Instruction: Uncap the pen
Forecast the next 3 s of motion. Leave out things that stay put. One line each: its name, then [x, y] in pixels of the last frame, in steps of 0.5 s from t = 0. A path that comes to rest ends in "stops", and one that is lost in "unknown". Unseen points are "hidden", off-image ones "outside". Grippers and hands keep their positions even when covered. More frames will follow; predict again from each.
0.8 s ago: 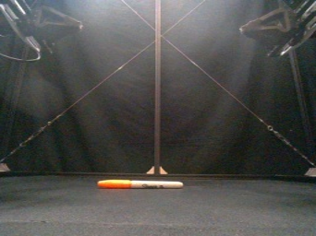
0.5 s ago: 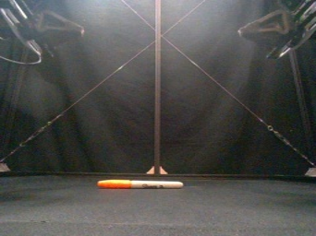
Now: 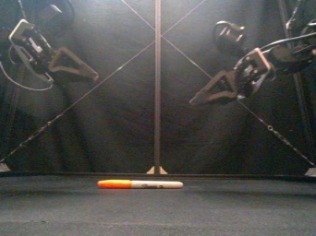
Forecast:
marker with orange cap: [140, 185] [140, 185] [140, 184] [141, 184] [138, 163] [135, 142] [133, 130]
robot's left gripper: [79, 74] [80, 83] [80, 87] [80, 87] [87, 100] [100, 122] [101, 125]
robot's right gripper: [197, 105] [177, 147] [172, 168] [173, 166] [163, 124] [160, 120] [160, 120]

